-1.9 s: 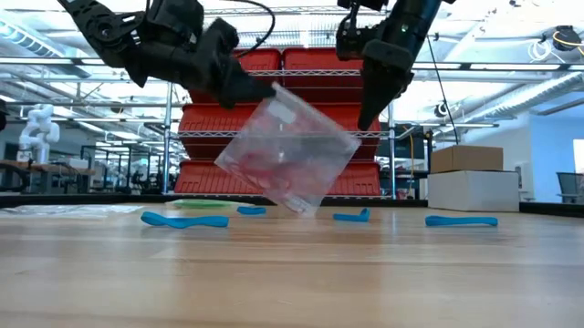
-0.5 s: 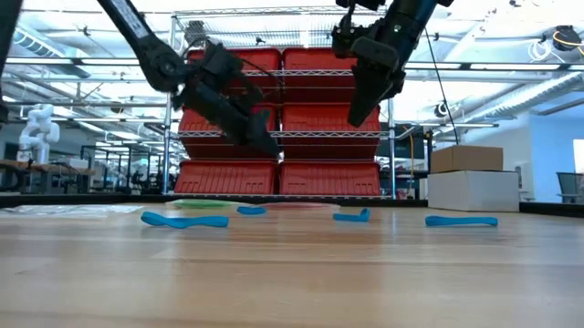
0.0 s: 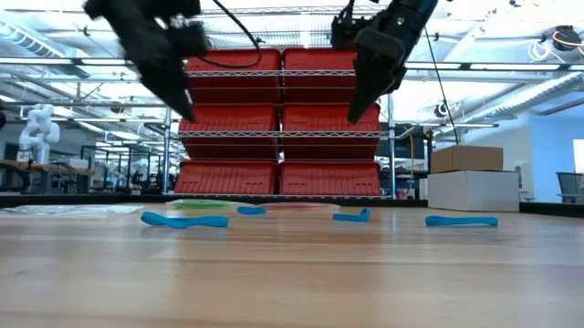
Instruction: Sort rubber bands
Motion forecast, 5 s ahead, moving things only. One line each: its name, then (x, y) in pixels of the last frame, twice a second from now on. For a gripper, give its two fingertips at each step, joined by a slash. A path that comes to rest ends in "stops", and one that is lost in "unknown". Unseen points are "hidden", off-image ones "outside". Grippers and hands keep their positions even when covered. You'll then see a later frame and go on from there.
clear zip bag with white label: (66, 210) (66, 210) (66, 210) (146, 211) (146, 211) (146, 211) (168, 204) (205, 176) (258, 151) (273, 149) (292, 138)
blue rubber band: (251, 210) (251, 210) (251, 210) (251, 210) (251, 210) (251, 210) (254, 209) (271, 204) (289, 210) stops
robot's left gripper: (192, 122)/(191, 121) (97, 179)/(97, 179) (129, 219)/(129, 219) (228, 173)/(228, 173) (117, 160)/(117, 160) (109, 208)/(97, 214) (117, 215)/(116, 216) (153, 159)/(153, 159) (210, 131)/(210, 131) (215, 130)/(215, 130) (241, 99)/(241, 98)
robot's right gripper: (349, 119)/(351, 121) (342, 109)/(343, 111) (343, 109)/(344, 111) (343, 109)/(344, 111) (341, 108)/(341, 110) (338, 106)/(339, 108) (339, 107)/(340, 108) (338, 87)/(338, 90) (246, 74)/(249, 78) (245, 121)/(247, 121) (268, 125)/(268, 125)

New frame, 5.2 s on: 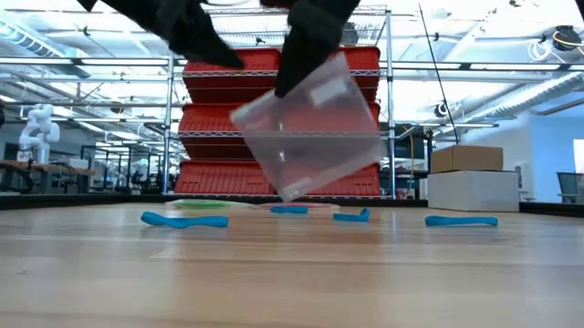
clear zip bag with white label: (308, 126) (310, 77) (289, 64) (288, 67) (286, 71) (286, 75) (273, 97) (275, 100) (268, 105) stops
robot's left gripper: (242, 70)/(242, 68) (233, 28)/(231, 23) (230, 35)/(227, 30) (229, 27)/(229, 26) (230, 35)/(230, 35) (230, 37)/(230, 37) (231, 45)/(231, 45) stops
robot's right gripper: (278, 97)/(278, 97) (286, 34)/(286, 34) (268, 7)/(268, 7) (269, 10)/(269, 10) outside/(249, 4) (232, 27)/(238, 31) (240, 37)/(241, 37) (277, 48)/(277, 48) (321, 72)/(321, 72) (341, 72)/(341, 72) (283, 32)/(284, 33)

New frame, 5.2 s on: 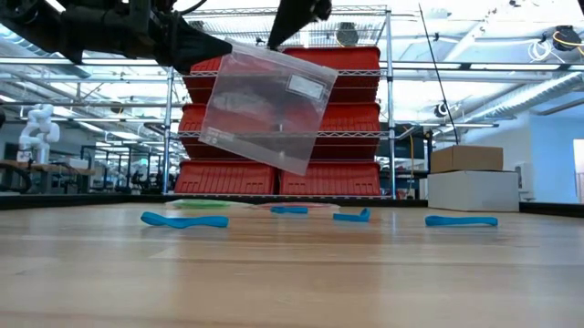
clear zip bag with white label: (269, 105) (269, 107) (266, 108) (264, 111) (263, 121) (262, 131) (257, 136) (245, 133) (236, 131) (231, 128) (248, 126)
robot's left gripper: (231, 49)/(231, 49) (231, 51)/(231, 50) (231, 50)/(231, 50) (231, 50)/(231, 50) (231, 52)/(231, 52) (237, 65)/(237, 64) (240, 76)/(240, 76) stops
robot's right gripper: (271, 45)/(271, 45) (269, 54)/(269, 54) (268, 49)/(268, 49) (268, 65)/(268, 65) (268, 81)/(268, 81) (269, 112)/(269, 112) (256, 116)/(256, 116) (247, 115)/(248, 116) (233, 101)/(241, 106) (230, 113)/(232, 115) (230, 103)/(243, 113)

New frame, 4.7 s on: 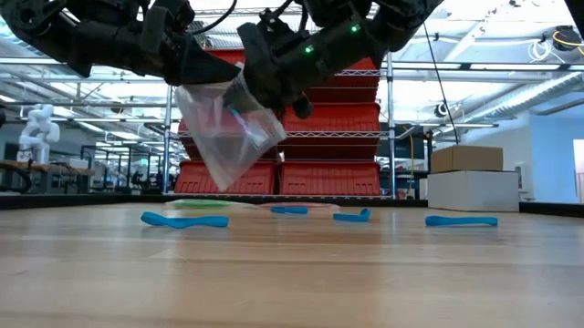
clear zip bag with white label: (228, 128) (262, 125) (269, 134) (271, 140) (269, 142) (272, 140) (273, 133) (274, 127) (276, 122) (277, 120) (278, 118)
blue rubber band: (351, 216) (351, 216) (351, 216) (351, 216) (357, 213) (356, 190) (331, 140) (306, 90) (295, 71) (293, 72) (289, 58)
robot's right gripper: (222, 103)/(231, 108) (245, 78)/(257, 89) (329, 70)/(336, 81) (362, 187)/(376, 195) (358, 219)/(366, 220) (341, 160)/(341, 160) (299, 46)/(299, 46) (289, 52)/(289, 52) (289, 53)/(289, 53) (285, 57)/(285, 57) (275, 46)/(275, 46)

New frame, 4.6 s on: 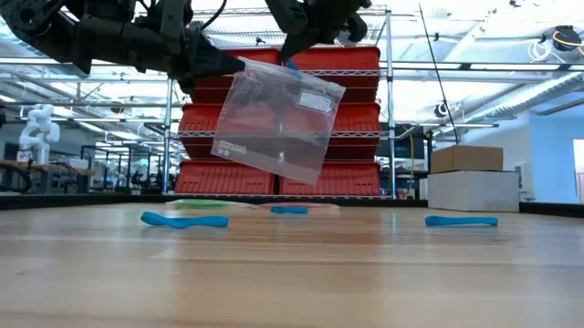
clear zip bag with white label: (277, 119) (279, 117) (280, 115) (281, 113) (281, 111) (256, 113) (262, 110) (277, 116) (276, 120) (273, 122) (271, 114)
blue rubber band: (293, 72) (288, 54) (283, 36) (279, 23) (282, 28) (289, 71) (290, 95) (294, 106) (294, 112) (286, 127) (283, 144)
robot's left gripper: (244, 67)/(244, 67) (244, 67)/(244, 67) (243, 56)/(243, 56) (240, 53)/(240, 53) (238, 48)/(238, 48) (238, 46)/(238, 46) (238, 47)/(238, 46) (239, 52)/(239, 52) (239, 58)/(239, 57) stops
robot's right gripper: (284, 54)/(284, 54) (271, 39)/(271, 39) (245, 13)/(245, 13) outside (262, 18)/(262, 18) (266, 55)/(266, 56) (270, 57)/(271, 63) (331, 31)/(331, 39) (420, 128)/(415, 134) (335, 94)/(340, 99) (314, 66)/(314, 67)

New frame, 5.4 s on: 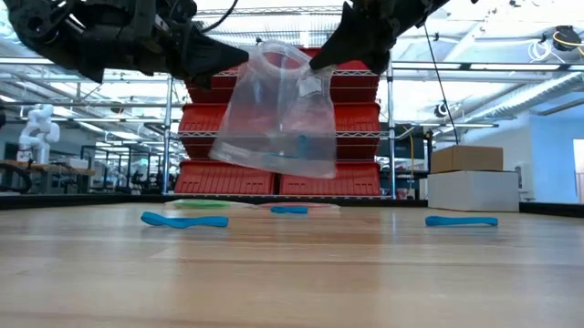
clear zip bag with white label: (276, 112) (280, 111) (250, 108) (245, 105) (243, 104) (238, 117) (234, 128) (232, 133) (234, 133) (238, 130) (239, 130)
blue rubber band: (289, 210) (289, 210) (289, 210) (289, 210) (295, 210) (321, 155) (313, 111) (276, 99) (254, 111) (243, 140) (240, 156)
blue rubber band: (289, 149) (299, 146) (258, 145) (250, 144) (246, 143) (239, 155) (233, 167) (232, 173) (234, 173) (240, 169) (243, 168)
robot's left gripper: (248, 58)/(248, 58) (243, 54)/(242, 54) (219, 48)/(219, 48) (210, 44)/(210, 44) (210, 44)/(210, 44) (210, 48)/(210, 48) (210, 76)/(210, 76) (211, 75)/(211, 75) (212, 70)/(212, 69) stops
robot's right gripper: (311, 66)/(312, 66) (319, 59)/(321, 65) (347, 78)/(352, 86) (302, 184)/(311, 184) (290, 214)/(296, 214) (324, 167)/(324, 167) (314, 69)/(314, 69) (263, 89)/(263, 89) (263, 98)/(262, 95) (279, 68)/(278, 68) (417, 112)/(407, 120)

